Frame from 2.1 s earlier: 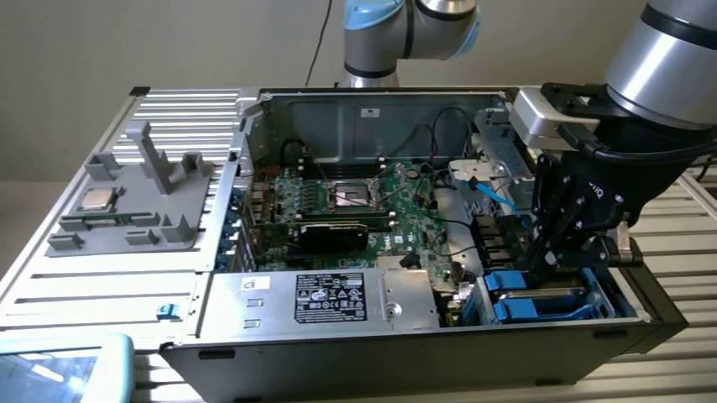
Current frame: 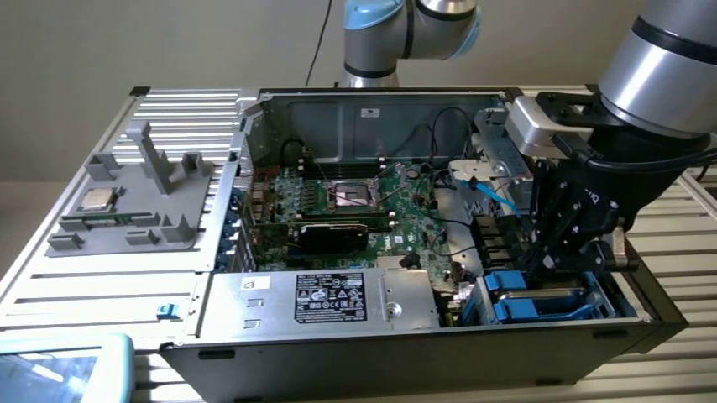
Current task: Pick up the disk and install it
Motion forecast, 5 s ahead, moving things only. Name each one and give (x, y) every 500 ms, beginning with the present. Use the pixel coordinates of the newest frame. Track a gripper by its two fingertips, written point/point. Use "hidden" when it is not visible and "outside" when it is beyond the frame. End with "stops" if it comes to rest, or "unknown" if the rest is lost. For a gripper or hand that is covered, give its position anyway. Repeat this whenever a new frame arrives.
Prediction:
gripper: (536, 264)/(538, 269) (536, 265)/(538, 269) (536, 265)/(539, 270) (537, 268)/(540, 272) (537, 268)/(539, 273) (537, 269)/(540, 274) (537, 270)/(539, 274) (536, 269)/(540, 275) (537, 260)/(543, 272) (551, 246)/(557, 258) (565, 235)/(572, 247)

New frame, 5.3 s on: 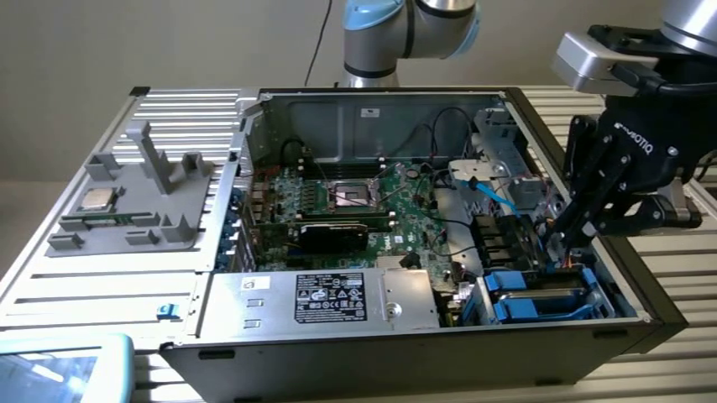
gripper: (568, 230)/(575, 242) (570, 221)/(577, 232) (572, 220)/(579, 231) (572, 220)/(579, 231) (572, 220)/(579, 231) (572, 220)/(579, 231) (574, 223)/(577, 228) stops

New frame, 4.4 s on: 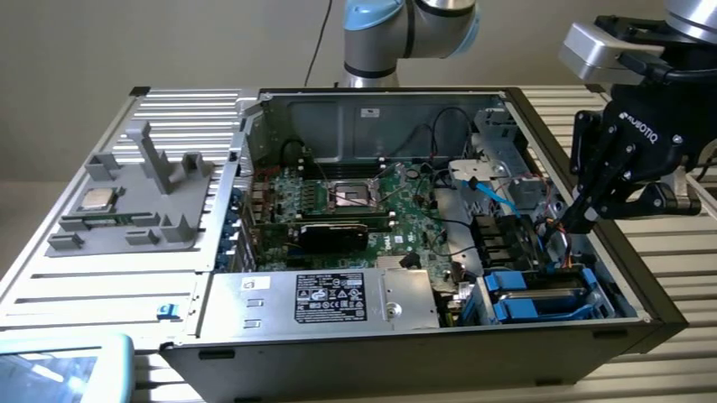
gripper: (575, 225)/(576, 226) (575, 224)/(576, 225) (575, 223)/(575, 223) (573, 220)/(574, 221) (571, 217)/(572, 218) (569, 214)/(570, 215) (567, 211)/(568, 212) stops

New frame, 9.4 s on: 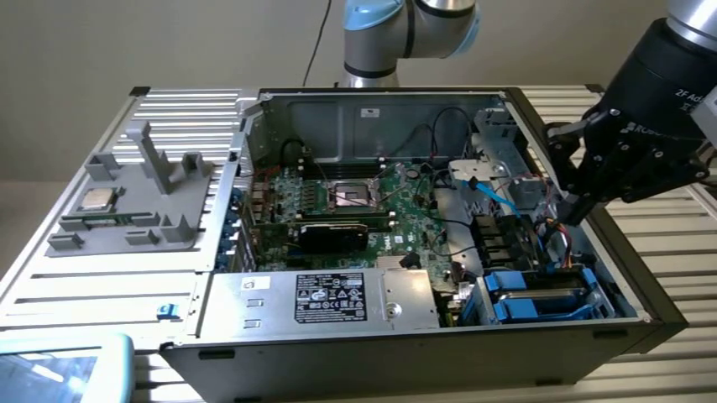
gripper: (568, 214)/(568, 215) (571, 215)/(572, 215) (574, 216)/(574, 216) (574, 216)/(574, 216) (573, 213)/(573, 214) (573, 214)/(574, 214) (576, 221)/(577, 221) (578, 229)/(579, 229) (576, 231)/(576, 231) (570, 233)/(571, 233) (567, 233)/(567, 233)

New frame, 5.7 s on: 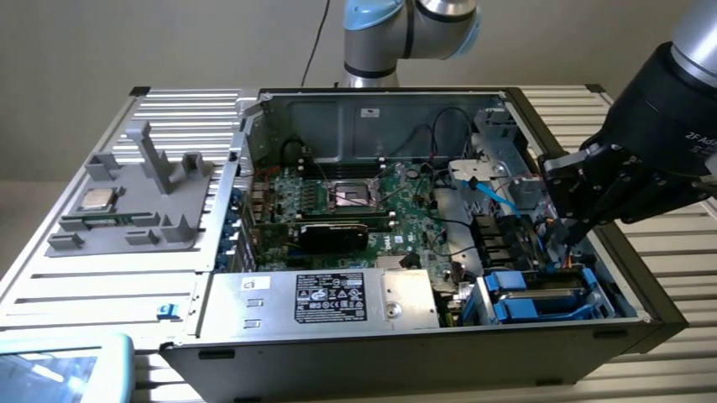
gripper: (565, 233)/(566, 233) (559, 235)/(560, 235) (561, 238)/(561, 238) (560, 242)/(561, 242) (560, 248)/(560, 248) (559, 252)/(560, 252) (557, 256)/(558, 256) (556, 260)/(557, 260) (554, 263)/(555, 263) (555, 263)/(556, 263) (566, 255)/(566, 255)

